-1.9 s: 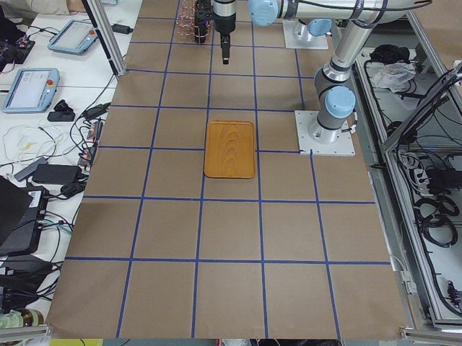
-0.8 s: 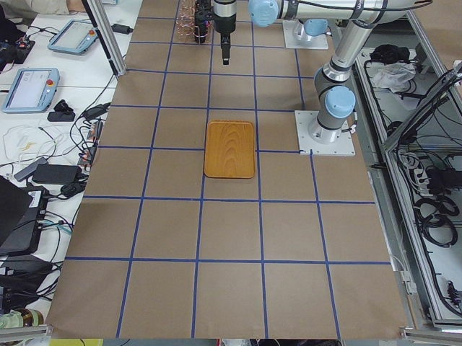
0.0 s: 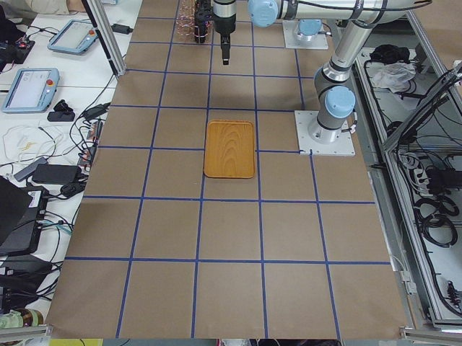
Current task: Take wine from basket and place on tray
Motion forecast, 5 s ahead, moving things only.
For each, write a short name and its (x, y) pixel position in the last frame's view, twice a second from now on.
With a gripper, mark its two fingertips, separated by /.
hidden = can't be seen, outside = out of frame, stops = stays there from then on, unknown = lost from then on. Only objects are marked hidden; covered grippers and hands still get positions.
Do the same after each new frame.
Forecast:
dark wine bottle: (203, 16) (203, 16) (203, 16) (203, 15) (203, 10) hidden hidden hidden (232, 34) (231, 58) (230, 66)
robot's right gripper: outside outside outside outside outside outside outside outside (232, 18)/(233, 14) (232, 43)/(233, 39) (231, 51)/(232, 47)

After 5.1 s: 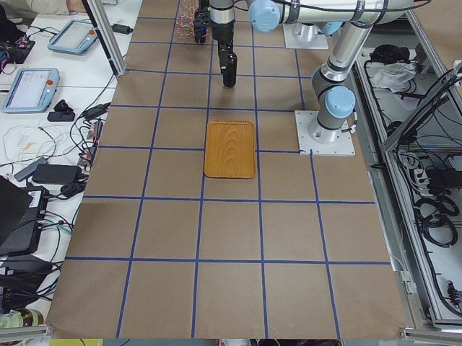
robot's left gripper: (224, 74)/(223, 60) (223, 76)/(222, 63) (224, 73)/(223, 60) (225, 57)/(226, 45) (231, 46)/(233, 33) (231, 47)/(234, 34) (228, 53)/(232, 40) (227, 58)/(231, 46) (228, 57)/(230, 49) stops
robot's right gripper: (230, 52)/(232, 48) (228, 54)/(233, 45) (217, 29)/(219, 20) outside outside stops

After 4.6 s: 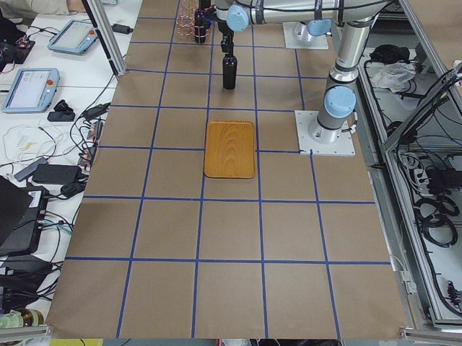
dark wine bottle: (230, 69) (227, 70) (225, 77) (223, 94) (222, 110) (222, 121) (224, 127) (226, 133) stops
robot's left gripper: (228, 57)/(230, 49) (228, 56)/(230, 52) (222, 58)/(224, 54) (214, 70)/(216, 65) (215, 92)/(217, 87) (222, 113)/(225, 107) (223, 118)/(225, 112) (222, 121)/(224, 115) (223, 121)/(226, 110) (221, 112)/(224, 96) (219, 85)/(220, 71)

